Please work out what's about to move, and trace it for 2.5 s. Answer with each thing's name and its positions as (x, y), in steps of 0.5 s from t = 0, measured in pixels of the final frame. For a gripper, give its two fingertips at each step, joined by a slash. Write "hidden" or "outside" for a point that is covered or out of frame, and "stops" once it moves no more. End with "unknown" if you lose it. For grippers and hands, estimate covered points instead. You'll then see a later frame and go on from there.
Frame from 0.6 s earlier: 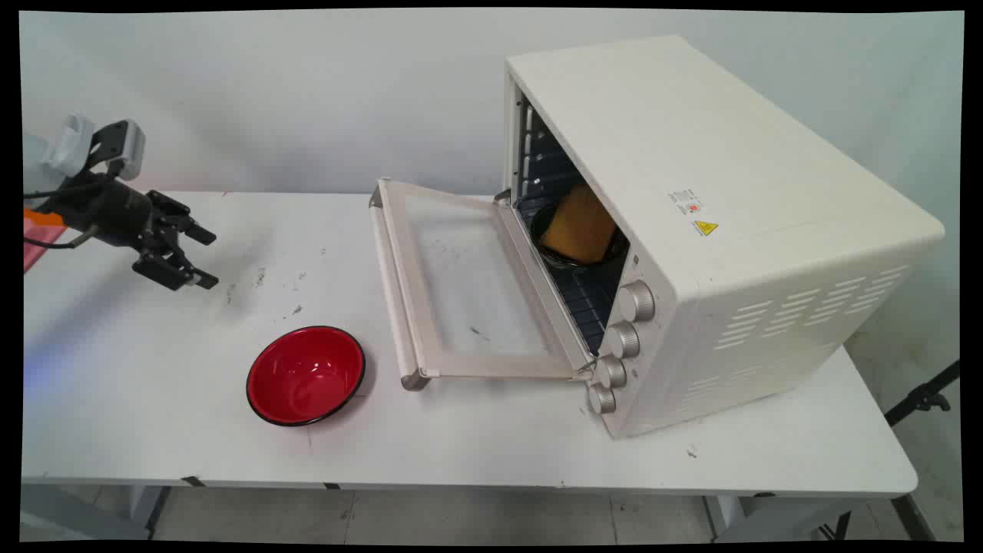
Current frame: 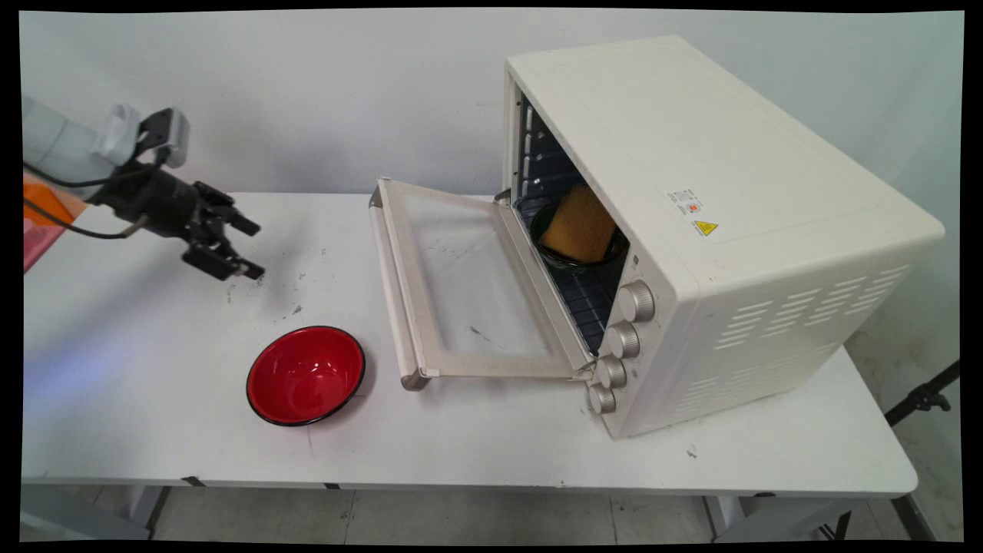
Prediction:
toaster oven door: (473, 286) (473, 286) (473, 286) (476, 282) (480, 275) (485, 268)
robot gripper: (263, 273)/(258, 230) (311, 279)/(309, 251) (360, 285)/(359, 271) (391, 278)/(392, 271) (411, 263)/(413, 256) (430, 248)/(433, 241)

